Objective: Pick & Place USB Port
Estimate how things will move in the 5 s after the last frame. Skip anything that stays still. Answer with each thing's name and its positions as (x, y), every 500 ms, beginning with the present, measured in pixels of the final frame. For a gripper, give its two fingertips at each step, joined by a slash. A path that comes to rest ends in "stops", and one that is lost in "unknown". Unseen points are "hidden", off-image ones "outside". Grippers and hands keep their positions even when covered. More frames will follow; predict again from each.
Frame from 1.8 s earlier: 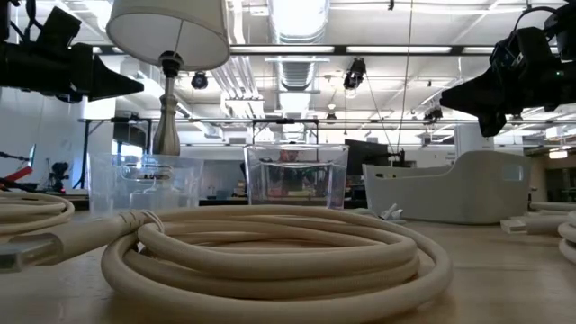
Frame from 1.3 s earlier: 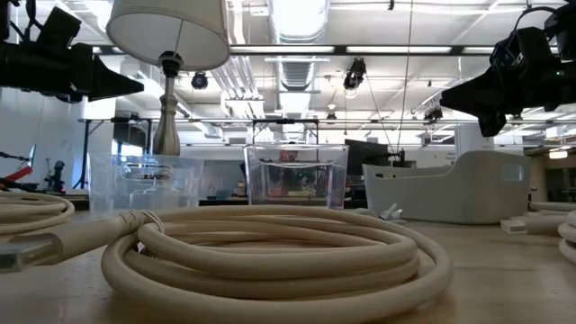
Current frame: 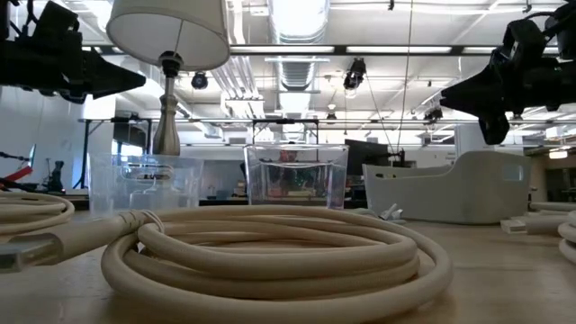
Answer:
coiled beige USB cable: (20, 216) (20, 216) (20, 216) (20, 216) (20, 216) (20, 216) (20, 216) (29, 188) (119, 113) (178, 72) (156, 138)
robot's left gripper: (142, 87)/(144, 86) (143, 70)/(144, 67) (154, 32)/(149, 21) (150, 51)/(139, 39) (83, 92)/(62, 80) (34, 172)/(11, 174) (16, 219)/outside (35, 186)/(34, 186) (153, 75)/(152, 75) (167, 57)/(169, 58) (143, 119)/(144, 120)
robot's right gripper: (440, 96)/(439, 102) (442, 62)/(442, 67) (448, 5)/(438, 19) outside/(391, 10) (367, 24)/(360, 36) (344, 27)/(337, 38) (335, 39)/(329, 49) stops

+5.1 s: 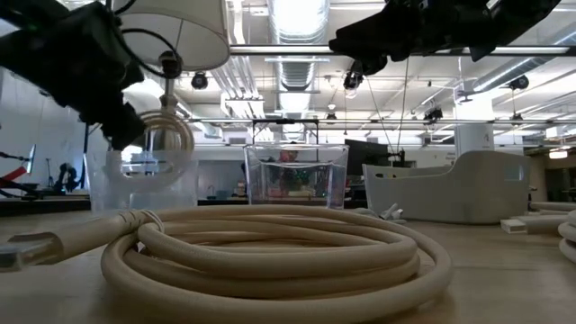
coiled beige USB cable: (151, 151) (151, 160) (140, 189) stops
robot's left gripper: (140, 126)/(141, 127) (142, 133)/(143, 134) (144, 131)/(146, 139) (174, 103)/(176, 111) (223, 50)/(220, 39) (231, 115)/(225, 107) (234, 147)/(222, 129) (243, 159)/(230, 139) (254, 188)/(249, 175) (263, 180)/(263, 164) (255, 217)/(256, 211)
robot's right gripper: (335, 37)/(329, 45) (335, 37)/(329, 45) (335, 37)/(329, 45) (335, 37)/(329, 46) (336, 38)/(329, 48) (336, 38)/(329, 48) (337, 42)/(330, 52) (337, 42)/(329, 51) (337, 44)/(329, 54) (338, 48)/(331, 59) (339, 49)/(331, 58)

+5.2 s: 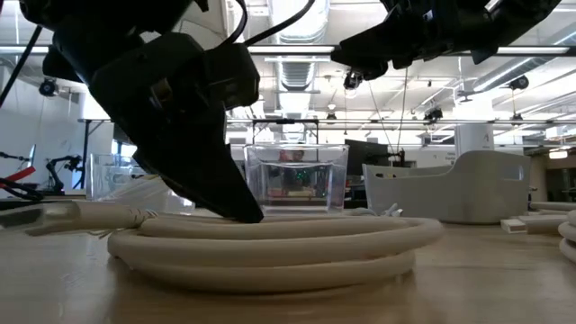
coiled beige USB cable: (254, 248) (257, 246) (248, 243) (230, 222) (214, 183) (193, 150) (172, 123) (159, 125) (151, 145) (147, 157) (147, 157)
robot's left gripper: (254, 224)/(255, 220) (260, 229)/(266, 223) (263, 231)/(264, 231) (252, 187)/(252, 187) (243, 154)/(244, 154) (211, 64)/(211, 64) (182, 54)/(182, 54) (178, 98)/(179, 99) (172, 116)/(173, 120) (177, 113)/(180, 118) (184, 127)/(192, 126)

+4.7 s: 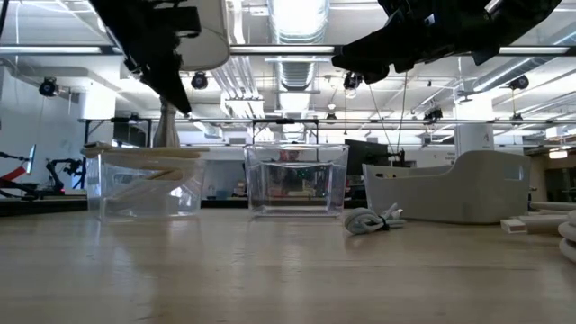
coiled beige USB cable: (147, 157) (147, 157) (147, 159) (145, 160) (155, 158) (163, 158) (165, 160) (164, 162) (156, 174) (153, 178) (153, 178)
robot's left gripper: (186, 109)/(189, 110) (195, 133)/(205, 130) (193, 154)/(203, 153) (195, 154)/(198, 154) (208, 137)/(208, 137) (209, 125)/(209, 125) (180, 132)/(180, 132) (147, 165)/(147, 165) (153, 158)/(153, 158) (184, 114)/(184, 114) (196, 76)/(196, 76)
robot's right gripper: (340, 54)/(332, 62) (340, 54)/(332, 62) (340, 54)/(332, 62) (340, 54)/(332, 62) (340, 54)/(332, 62) (340, 54)/(332, 63) (342, 58)/(334, 67) (342, 59)/(334, 68) (342, 59)/(334, 68) (347, 68)/(338, 77) (373, 57)/(358, 71)

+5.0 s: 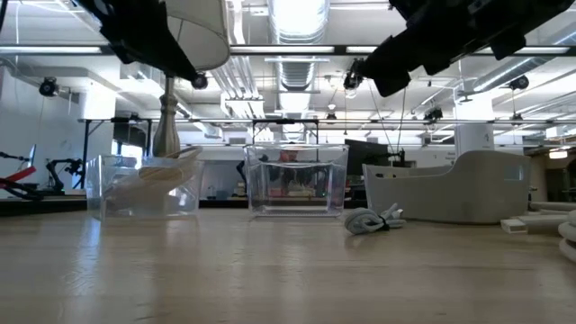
small bundled white USB cable: (373, 221) (373, 221) (373, 221) (373, 221) (373, 221) (373, 221) (373, 221) (373, 221) (371, 221) (337, 139) (302, 56)
robot's left gripper: (196, 76)/(196, 76) (190, 90)/(190, 87) (194, 90)/(193, 87) (194, 90)/(192, 87) (210, 63)/(205, 54) stops
robot's right gripper: (373, 57)/(358, 71) (375, 55)/(359, 69) (375, 55)/(359, 69) (375, 55)/(359, 69) (368, 39)/(353, 55) outside/(334, 4) (348, 61)/(333, 81) (370, 210)/(347, 207) (367, 232)/(353, 228) (339, 100)/(338, 100) (288, 50)/(288, 50)

